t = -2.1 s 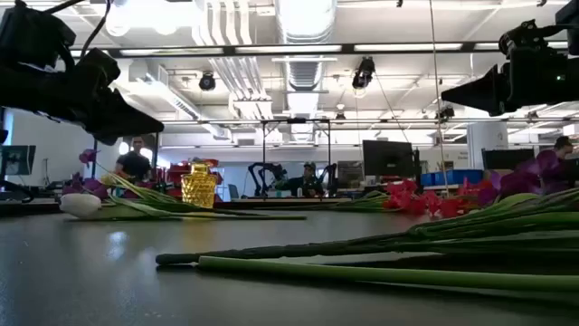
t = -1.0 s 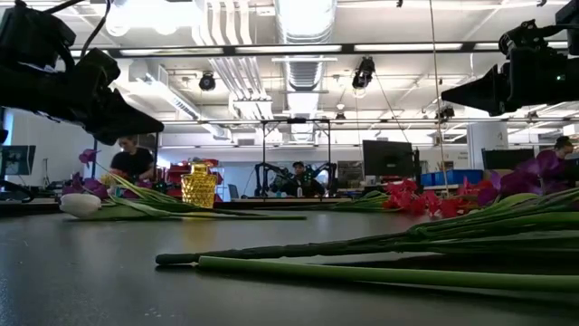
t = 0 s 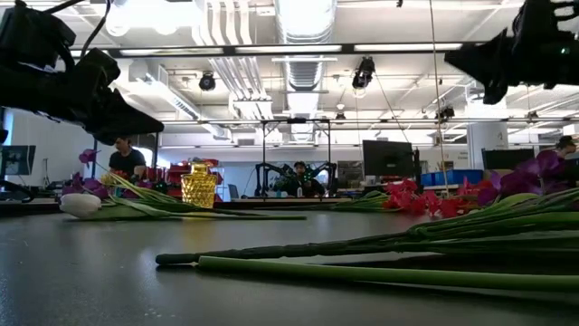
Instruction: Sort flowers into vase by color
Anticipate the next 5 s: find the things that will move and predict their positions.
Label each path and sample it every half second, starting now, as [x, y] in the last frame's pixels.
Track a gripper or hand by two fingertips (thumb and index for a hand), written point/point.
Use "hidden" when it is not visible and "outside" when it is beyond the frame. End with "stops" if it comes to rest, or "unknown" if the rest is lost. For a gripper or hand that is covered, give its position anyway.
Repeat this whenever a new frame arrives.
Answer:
red flower sprig: [475, 199] [475, 199] [475, 199] [475, 199] [475, 199] [474, 199] [470, 200] [470, 200] [470, 200] [447, 194] [409, 185]
right gripper: [444, 56]/[446, 60] [431, 81]/[436, 87] [467, 143]/[479, 148] [532, 182]/[550, 183] [532, 195]/[550, 195] [506, 192]/[519, 192] [489, 155]/[495, 155] [543, 185]/[559, 185] [534, 201]/[547, 201] [511, 199]/[518, 199] [473, 190]/[479, 190]

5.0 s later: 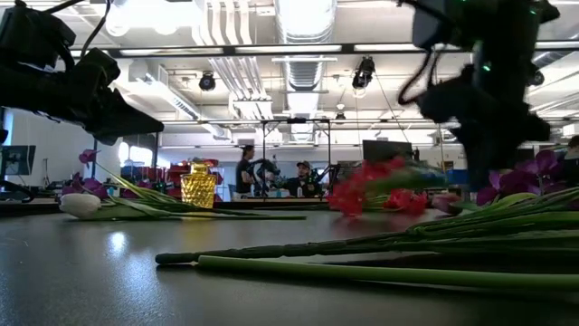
red flower sprig: [409, 185] [332, 138] [255, 90] [192, 57] [184, 79] [188, 91] [186, 104] [184, 116] [184, 123] stops
right gripper: [473, 190]/[479, 190] [375, 148]/[380, 148] [276, 106]/[281, 107] [196, 77]/[202, 78] [191, 98]/[197, 98] [197, 107]/[203, 108] [193, 113]/[205, 115] [190, 119]/[207, 123] [191, 123]/[211, 126] [199, 123]/[219, 123] [248, 158]/[263, 155]

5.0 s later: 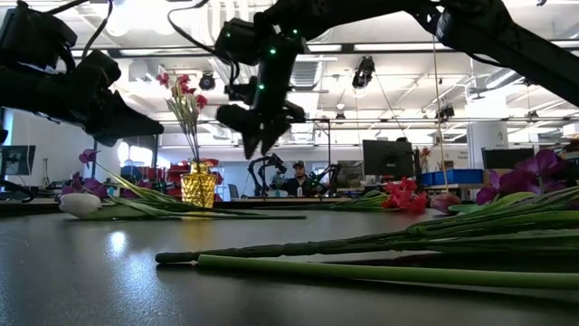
white tulip: [163, 210] [163, 210] [163, 210] [163, 210] [163, 210] [183, 206] [199, 140] [204, 85] [205, 63] [205, 79] [204, 92]
right gripper: [248, 158]/[263, 155] [242, 178]/[254, 174] [225, 194]/[235, 188] [213, 204]/[220, 202] [206, 217]/[214, 217] [227, 205]/[233, 204] [231, 136]/[236, 137] [212, 95]/[217, 97] [205, 76]/[210, 78] [201, 93]/[207, 94] [199, 106]/[205, 107]

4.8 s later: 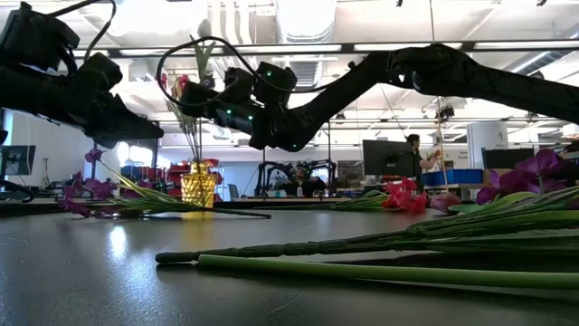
white tulip: [204, 88] [204, 100] [203, 116] [208, 128] [211, 137] stops
left gripper: [164, 131]/[162, 135] [164, 131]/[162, 135] [164, 131]/[162, 135] [164, 131]/[162, 135] [164, 131]/[162, 135] [164, 132]/[162, 136] [170, 99]/[168, 103] [197, 82]/[195, 87] [262, 98]/[259, 103] [308, 127]/[305, 131] [312, 152]/[309, 154]
right gripper: [199, 101]/[204, 102] [198, 111]/[206, 112] [190, 113]/[208, 116] [184, 110]/[206, 114] [197, 107]/[218, 112] [282, 105]/[288, 106] [328, 105]/[332, 107] [348, 110]/[352, 112] [350, 106]/[355, 108] [354, 86]/[359, 90] [362, 89]/[365, 92]

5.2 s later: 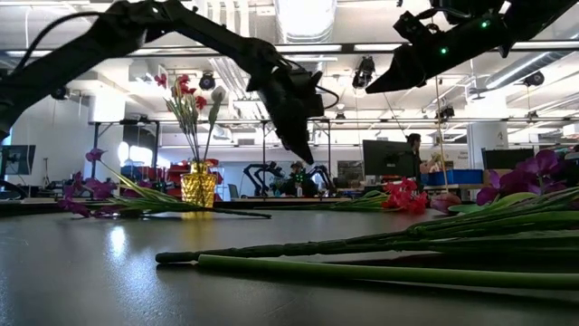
red flower sprig: [366, 200] [366, 200] [366, 200] [366, 200] [366, 200] [366, 200] [366, 200] [366, 200] [365, 198] [365, 198] [373, 178]
left gripper: [313, 162]/[310, 164] [318, 158]/[315, 159] [317, 162]/[314, 164] [310, 178]/[304, 177] [303, 193]/[293, 190] [301, 199]/[292, 197] [301, 203]/[293, 201] [300, 207]/[294, 206] [298, 208]/[294, 208] [297, 208]/[293, 208] [313, 185]/[309, 186]
right gripper: [365, 90]/[368, 92] [365, 91]/[368, 93] [365, 91]/[369, 93] [368, 95]/[372, 98] stops
human hand: outside outside outside outside [87, 116]/[149, 163] [83, 140]/[142, 178] [79, 169]/[134, 196] [75, 199]/[125, 215] [71, 255]/[109, 264] [14, 276]/[69, 284] [215, 23]/[237, 76]

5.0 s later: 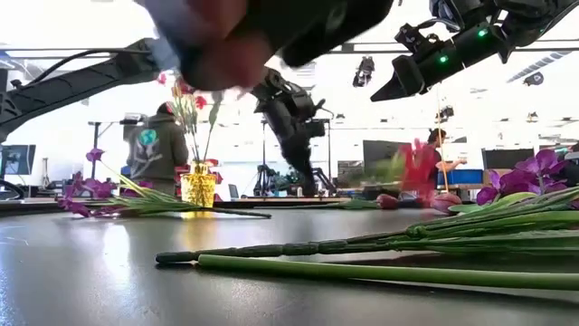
red flower sprig: [373, 178] [376, 150] [380, 122] [366, 98] [326, 45] [265, 47] [234, 59] [224, 72] [221, 77] [219, 81] [217, 83]
left gripper: [313, 185]/[309, 186] [331, 165]/[328, 167] [348, 146]/[346, 149] [346, 139]/[343, 141] [308, 88]/[305, 91] [259, 89]/[256, 91] [229, 92]/[224, 93] [218, 106]/[211, 106] [213, 113]/[206, 113] [209, 117]/[202, 117] [206, 120]/[199, 120]
human hand: [215, 23]/[237, 76] [209, 55]/[294, 85] [203, 87]/[350, 94] [89, 86]/[309, 68] outside outside outside outside outside outside outside

